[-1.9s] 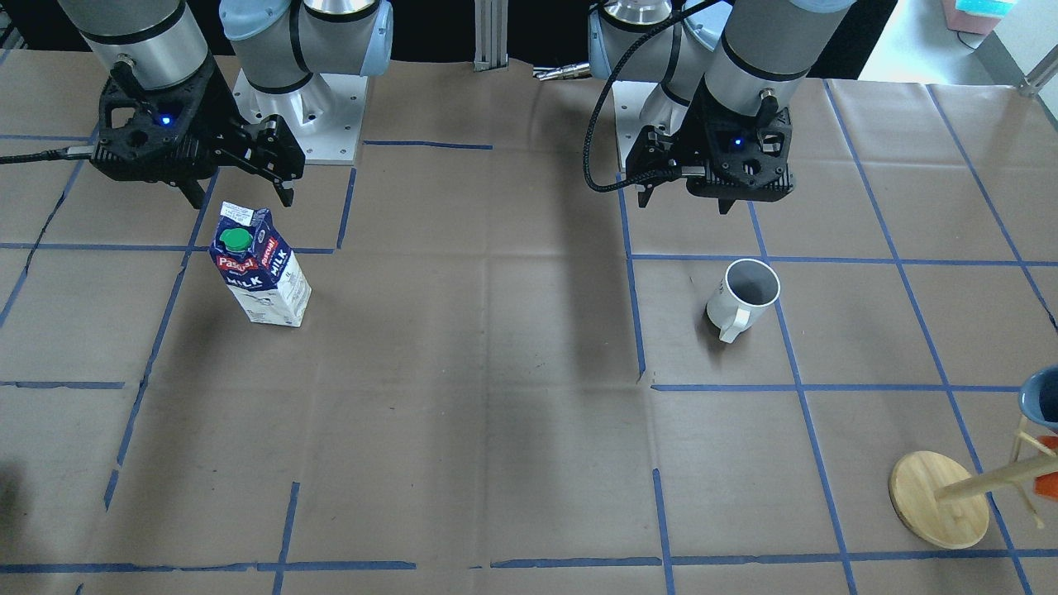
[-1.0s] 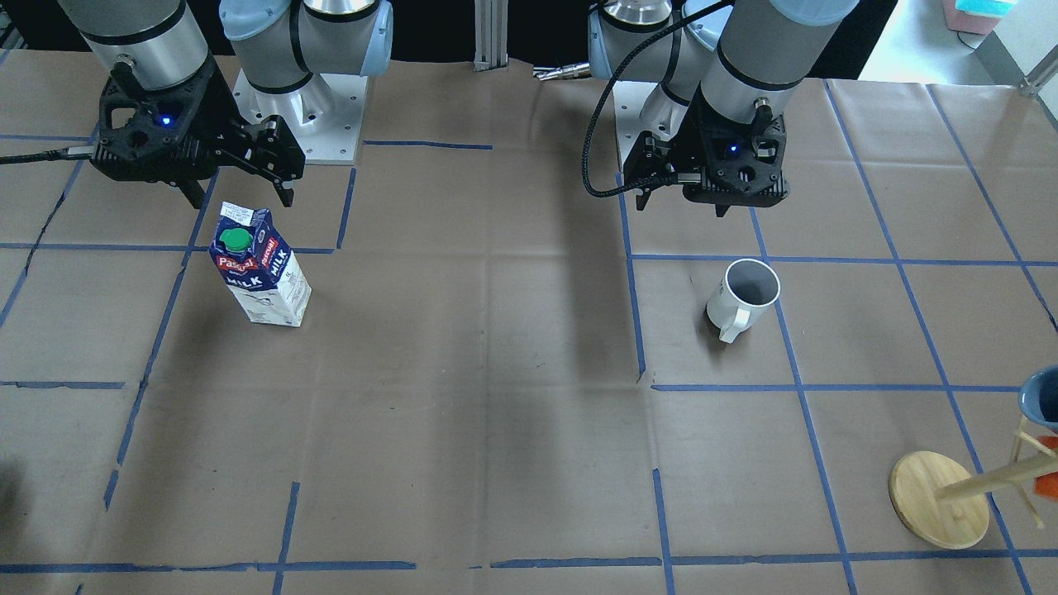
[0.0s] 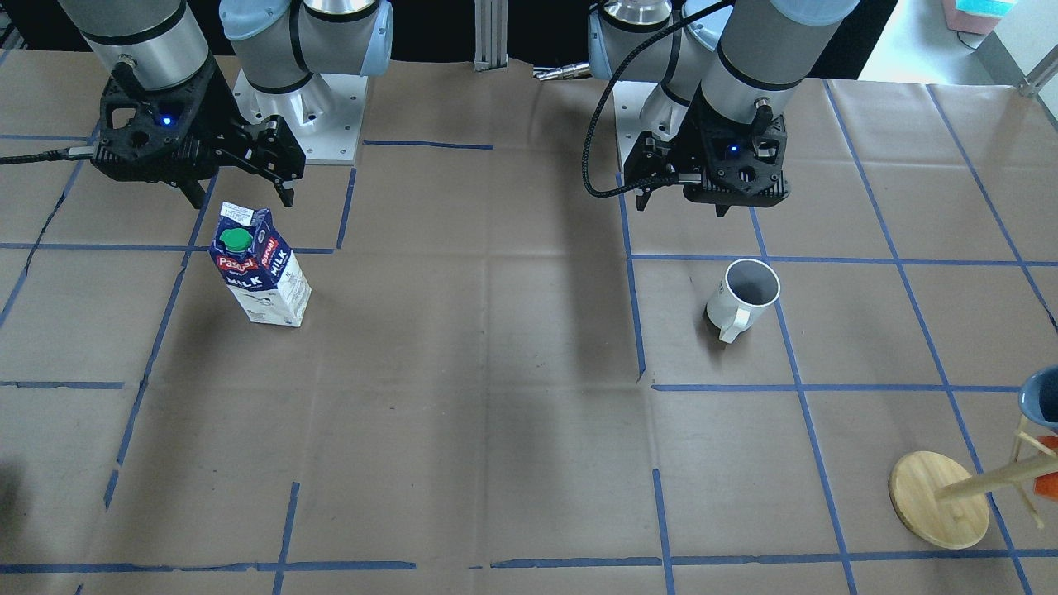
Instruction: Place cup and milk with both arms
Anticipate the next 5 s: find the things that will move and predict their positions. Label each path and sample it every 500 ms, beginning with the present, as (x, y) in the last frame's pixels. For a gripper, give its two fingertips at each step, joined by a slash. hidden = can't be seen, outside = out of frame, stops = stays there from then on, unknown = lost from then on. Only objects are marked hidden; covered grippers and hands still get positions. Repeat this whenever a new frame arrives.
robot's left gripper: (715, 211)/(644, 203) (716, 209)/(644, 201) (760, 221)/(689, 206) (808, 235)/(742, 215) (837, 255)/(774, 235) (826, 271)/(767, 252) (817, 288)/(760, 270) (811, 295)/(754, 277) (800, 304)/(748, 286) (778, 308)/(752, 299) (764, 305)/(762, 305)

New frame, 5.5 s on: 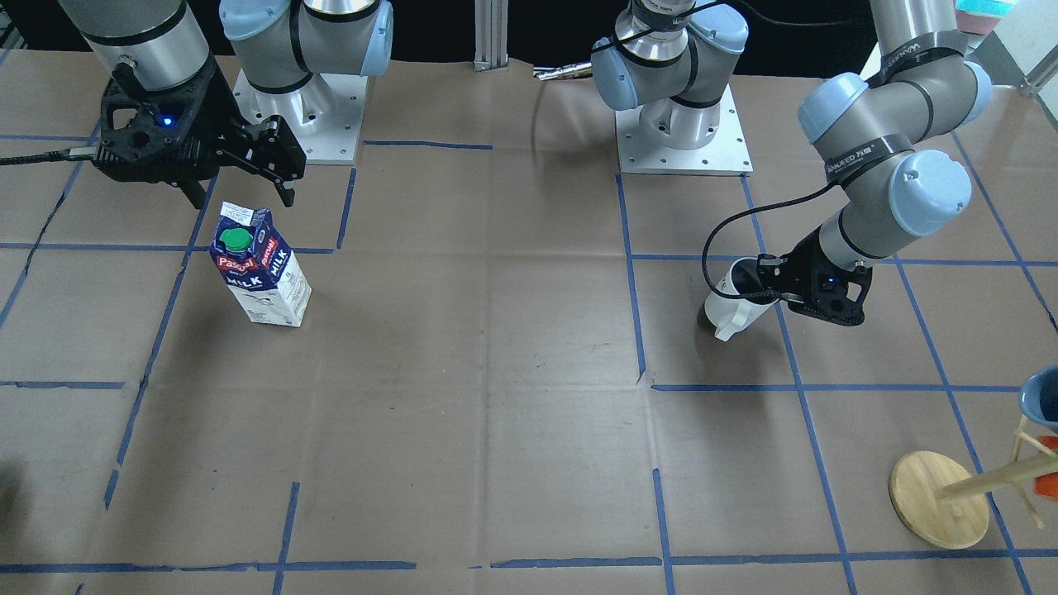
white mug: (739, 297) (689, 331) (639, 365) (587, 404) (535, 444) (521, 451) stops
robot's left gripper: (769, 311)/(767, 310) (733, 331)/(731, 331) (673, 355)/(670, 355) (618, 399)/(615, 399) (562, 441)/(560, 442) (538, 438)/(535, 439) (558, 425)/(523, 428) (634, 349)/(566, 353) (705, 188)/(632, 187) (737, 105)/(662, 95) (728, 103)/(656, 91)
robot's right gripper: (288, 202)/(207, 203) (288, 201)/(207, 203) (288, 201)/(207, 202) (288, 201)/(207, 202) (288, 202)/(207, 203) (288, 201)/(207, 203) (287, 201)/(206, 202) (287, 201)/(205, 203) (274, 204)/(192, 205) (218, 210)/(137, 207) (239, 236)/(165, 232)

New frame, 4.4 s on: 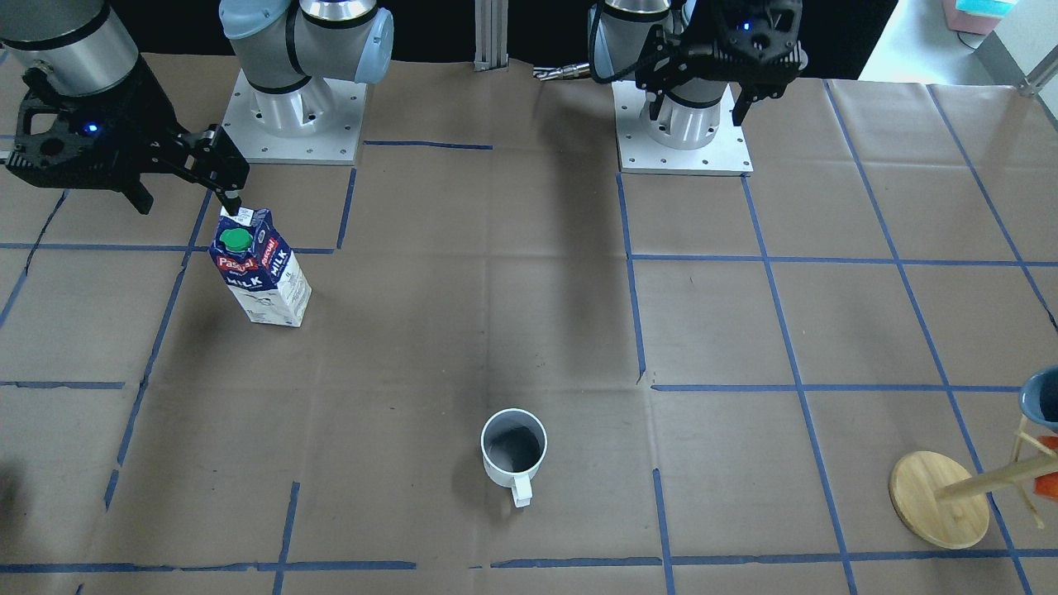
blue and white milk carton with green cap: (261, 269) (261, 269) (261, 269) (261, 269) (255, 273) (248, 277) (249, 307) (258, 365) (280, 413) (337, 438) (393, 462)
robot's left gripper: (735, 113)/(660, 104) (729, 102)/(656, 90) (724, 105)/(652, 92) (721, 106)/(651, 94) (721, 103)/(651, 90) stops
robot's right gripper: (225, 210)/(143, 207) (234, 227)/(159, 224) (261, 255)/(194, 250) (278, 255)/(215, 250) (273, 256)/(225, 251) (251, 258)/(225, 256) (219, 263)/(190, 260) (205, 321)/(172, 320) (311, 411)/(278, 410) (411, 453)/(381, 456) (424, 468)/(395, 472)

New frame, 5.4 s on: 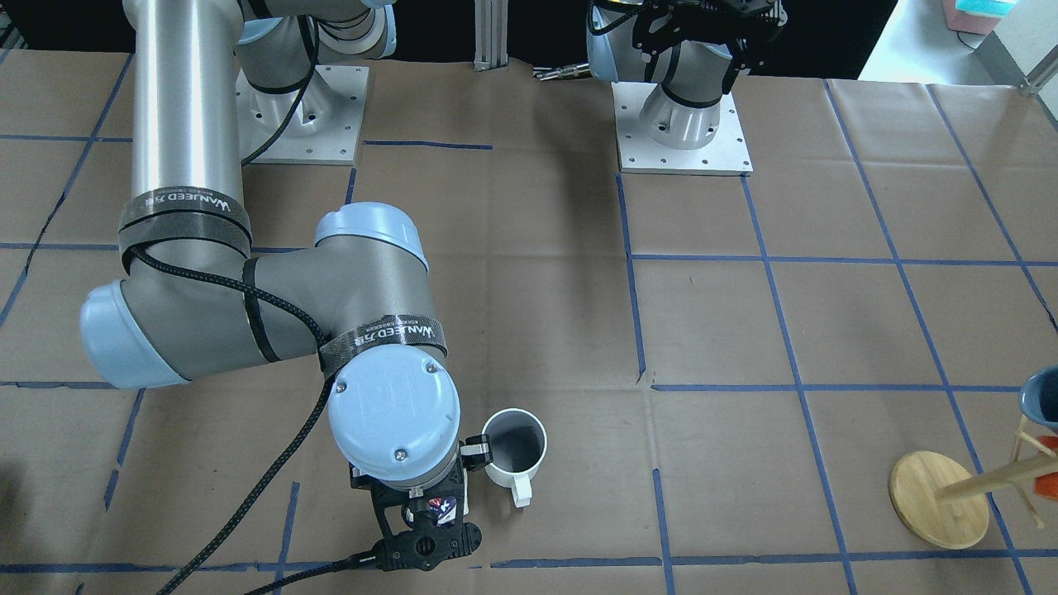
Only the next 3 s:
robot's left gripper: (720, 94)/(651, 82) (722, 93)/(654, 82) (735, 93)/(667, 84) stops
robot's right gripper: (439, 466)/(410, 471) (449, 464)/(403, 472) (418, 426)/(331, 445) (320, 328)/(226, 343) (290, 211)/(203, 206) (288, 183)/(205, 179) (273, 184)/(190, 178)

